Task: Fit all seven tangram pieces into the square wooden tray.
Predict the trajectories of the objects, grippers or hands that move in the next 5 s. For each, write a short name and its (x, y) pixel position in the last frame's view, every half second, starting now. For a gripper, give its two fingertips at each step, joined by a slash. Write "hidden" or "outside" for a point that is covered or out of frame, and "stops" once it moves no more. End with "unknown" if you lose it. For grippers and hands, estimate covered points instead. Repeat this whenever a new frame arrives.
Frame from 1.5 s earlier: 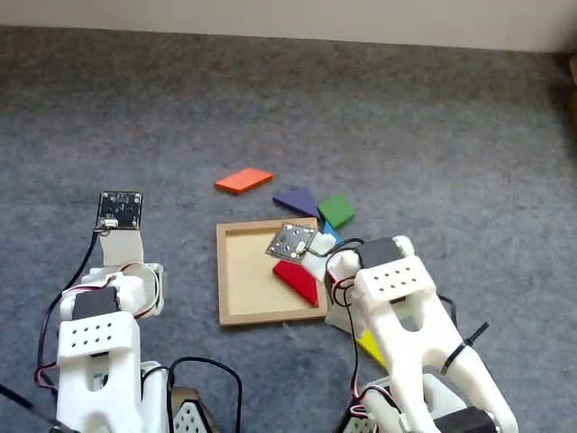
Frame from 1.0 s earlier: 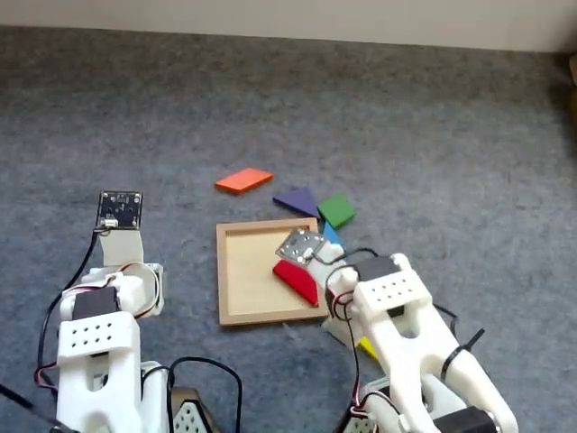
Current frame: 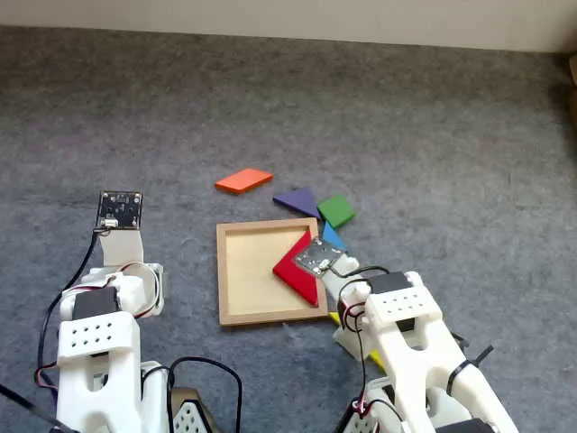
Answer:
large yellow triangle: (368, 335) (371, 335) (375, 336) (334, 314) (294, 292) (269, 282) (267, 290) (265, 297) (266, 297) (270, 297) (274, 298)
right gripper: (371, 335)/(351, 355) (376, 333)/(355, 355) (380, 332)/(359, 354) (342, 308)/(326, 332) (304, 283)/(292, 311) (280, 272)/(272, 302) (277, 280)/(273, 312) (275, 283)/(271, 317) (280, 271)/(265, 300) (310, 266)/(289, 290) (353, 257)/(320, 272)

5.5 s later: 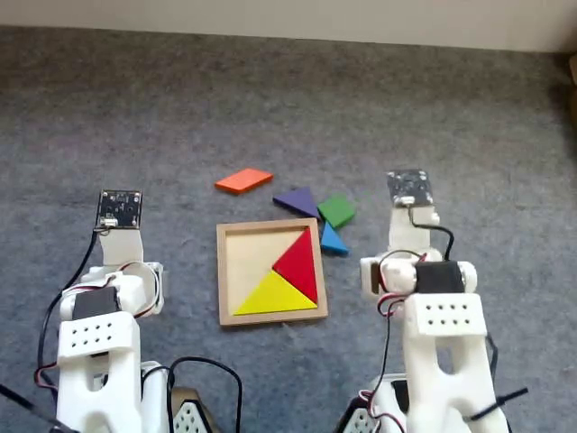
small tan triangle: hidden (413, 305) (413, 305) (416, 307) (418, 308) (410, 298) (373, 277) hidden hidden hidden hidden
right gripper: (410, 281)/(370, 285) (422, 297)/(382, 292) (426, 311)/(389, 300) (428, 312)/(397, 303) (428, 311)/(403, 305) (419, 299)/(397, 296) (381, 273)/(358, 277) (323, 248)/(306, 262) (293, 237)/(285, 258) (289, 239)/(283, 261) (287, 235)/(276, 257)

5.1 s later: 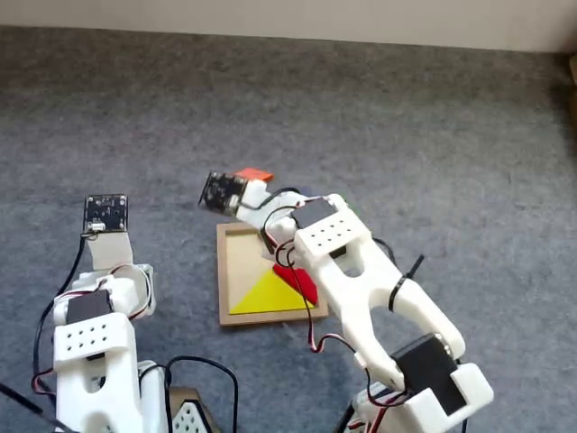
left gripper: (124, 290)/(141, 289) (124, 290)/(141, 289) (124, 289)/(141, 288) (124, 288)/(141, 288) (124, 287)/(141, 287) (124, 281)/(140, 281) (130, 263)/(153, 264) (173, 226)/(217, 235) (235, 205)/(274, 219) (290, 199)/(326, 217) (316, 205)/(350, 228)
right gripper: (287, 234)/(274, 255) (291, 231)/(275, 250) (301, 232)/(283, 247) (337, 249)/(318, 257) (373, 265)/(353, 267) (393, 273)/(374, 270) (390, 272)/(372, 268) (388, 283)/(370, 281) stops

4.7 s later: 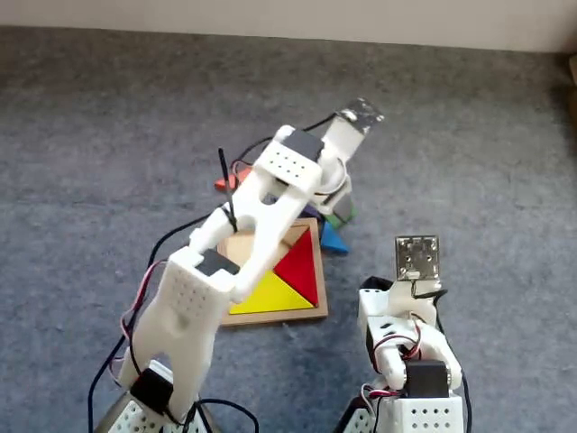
green square: (336, 210) hidden (332, 207) (318, 186) (285, 208) (265, 243) (263, 252) (262, 254) (262, 252) (267, 248) (270, 250)
left gripper: (311, 200)/(345, 221) (320, 207)/(352, 233) (319, 198)/(342, 218) (306, 179)/(328, 198) (272, 200)/(297, 219) (253, 237)/(278, 255) (252, 245)/(279, 264) (248, 244)/(276, 265) (229, 239)/(254, 251) (240, 240)/(260, 252) (266, 240)/(282, 250)

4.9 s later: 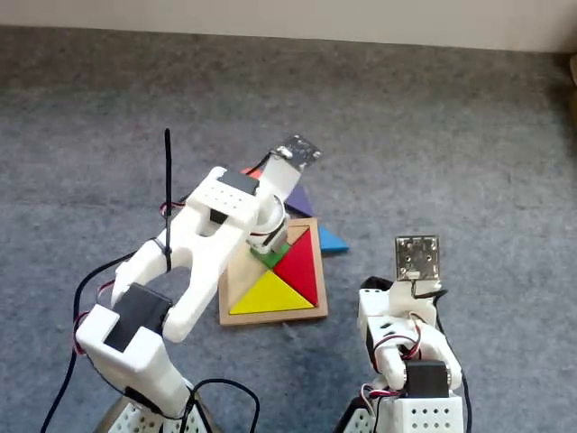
small blue triangle: (330, 241) (330, 241) (330, 241) hidden hidden (343, 241) (353, 240) (354, 239) (358, 240) (362, 240) (365, 241)
left gripper: (261, 242)/(278, 252) (283, 234)/(300, 245) (299, 240)/(316, 251) (308, 252)/(329, 270) (317, 250)/(339, 270) (328, 239)/(347, 256) (335, 236)/(350, 253) (325, 223)/(339, 237) (334, 227)/(346, 242) (344, 231)/(352, 246) (353, 235)/(359, 251)
right gripper: (389, 283)/(371, 281) (402, 285)/(385, 280) (416, 284)/(400, 279) (422, 284)/(406, 278) stops

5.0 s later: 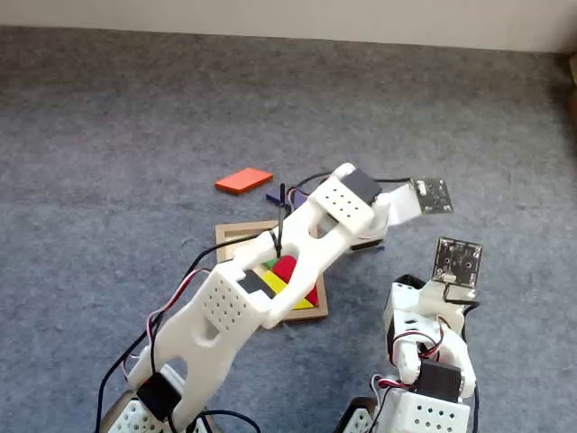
small blue triangle: (365, 241) (365, 240) (365, 239) (363, 240) (349, 243) (335, 241) (334, 235) (334, 235) (334, 235) hidden hidden
left gripper: (353, 235)/(359, 251) (356, 231)/(367, 246) (358, 228)/(376, 241) (356, 228)/(376, 241) (348, 230)/(365, 244) (324, 204)/(338, 213) (249, 182)/(264, 187) (141, 221)/(157, 224) (114, 272)/(129, 272) (114, 302)/(128, 300) (117, 315)/(131, 312)
right gripper: (422, 284)/(406, 278) (422, 284)/(406, 278) (422, 284)/(406, 278) (422, 284)/(406, 278) (422, 284)/(406, 278) (422, 284)/(406, 278) (422, 283)/(406, 277) (421, 279)/(406, 273) (416, 274)/(393, 273) (393, 262)/(365, 266) (359, 245)/(327, 255)

